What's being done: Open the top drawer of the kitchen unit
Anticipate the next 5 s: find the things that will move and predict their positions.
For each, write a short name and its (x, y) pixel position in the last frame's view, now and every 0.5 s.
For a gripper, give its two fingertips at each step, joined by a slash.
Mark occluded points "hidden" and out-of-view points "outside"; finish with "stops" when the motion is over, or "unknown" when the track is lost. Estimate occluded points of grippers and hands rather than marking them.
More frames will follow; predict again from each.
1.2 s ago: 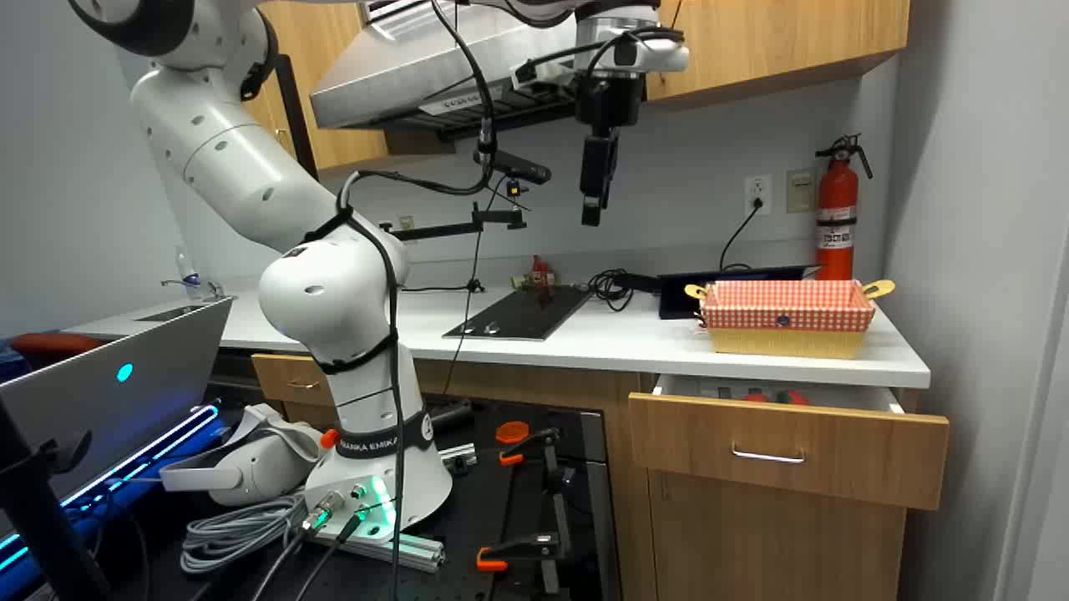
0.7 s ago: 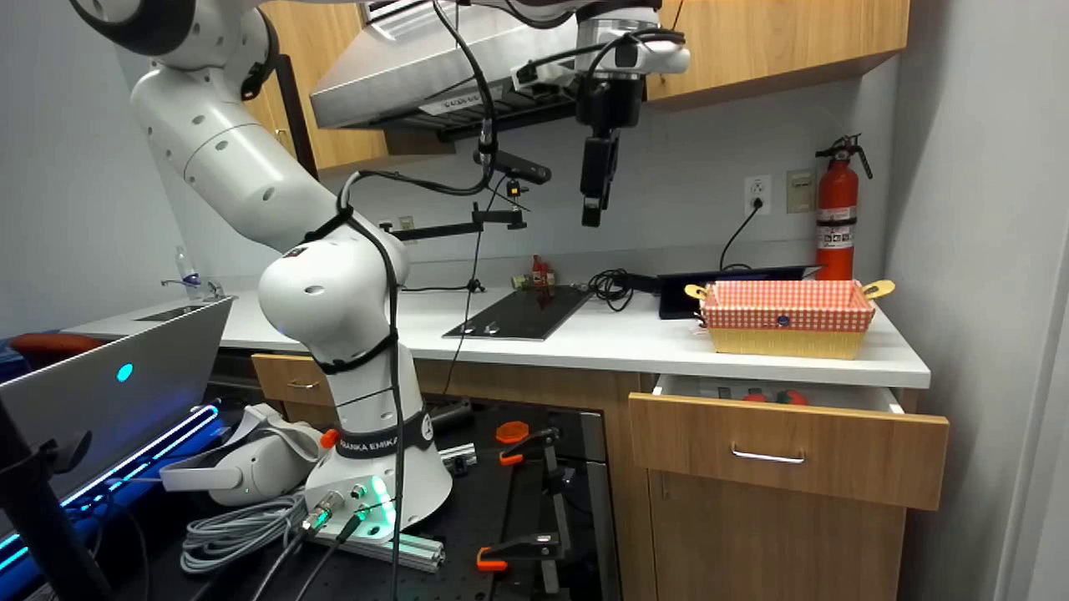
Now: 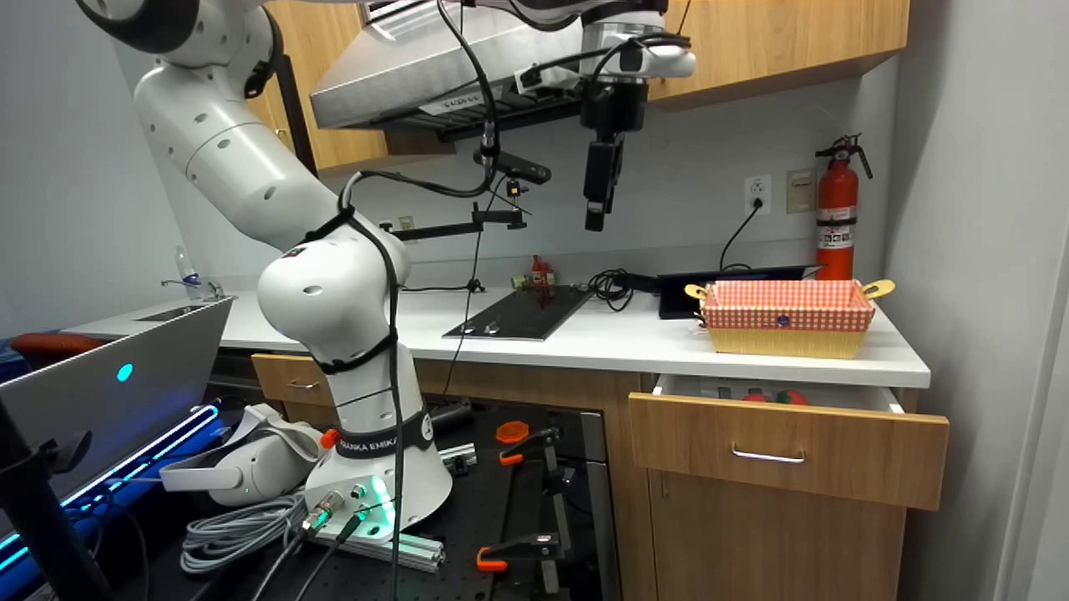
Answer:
gripper: (595, 229)/(604, 213) (637, 271)/(645, 250) (657, 351)/(661, 320) (674, 376)/(671, 350) (695, 353)/(693, 348) (716, 357)/(716, 357) (735, 376)/(735, 375) (745, 391)/(745, 390) (758, 403)/(758, 403) stops

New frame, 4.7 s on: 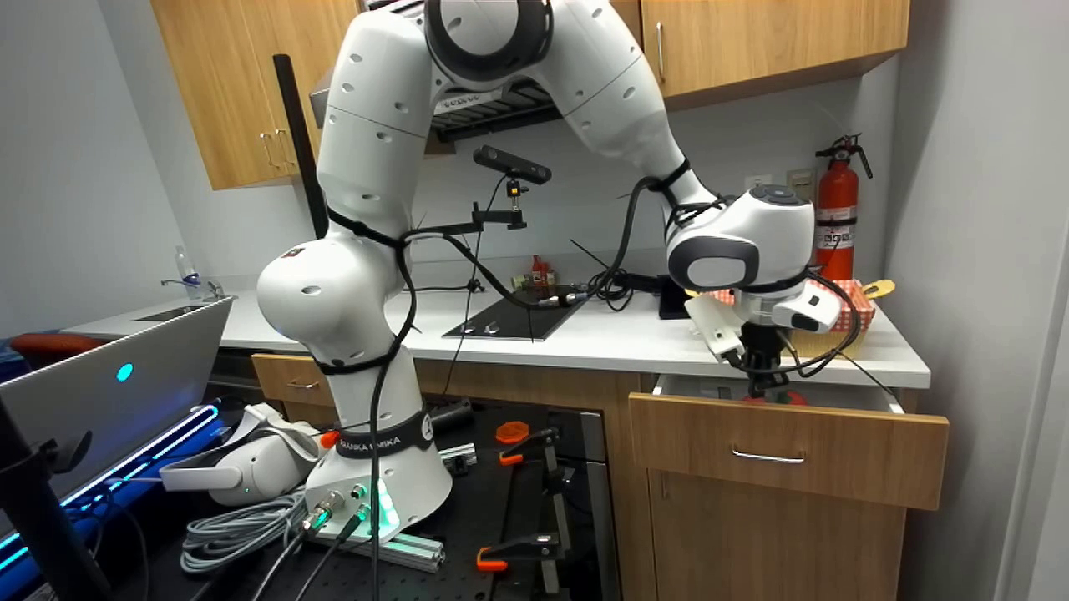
wooden drawer with white interior: (785, 439) (788, 448) (794, 469) (799, 499) (801, 511) stops
red plush strawberry: (755, 401) (756, 413) (758, 439) (761, 493) (763, 517) stops
red plush strawberry: (792, 401) (794, 412) (798, 437) (805, 490) (809, 514) stops
red plush strawberry: hidden hidden (790, 464) (797, 518) (801, 545) stops
gripper: (756, 395)/(756, 395) (759, 415)/(759, 414) (793, 446)/(793, 446) (833, 533)/(832, 533) (830, 486)/(830, 486) (790, 371)/(789, 371) (764, 332)/(763, 331) (758, 333)/(748, 326) (764, 344)/(727, 319) (768, 342)/(720, 311) (762, 343)/(714, 313)

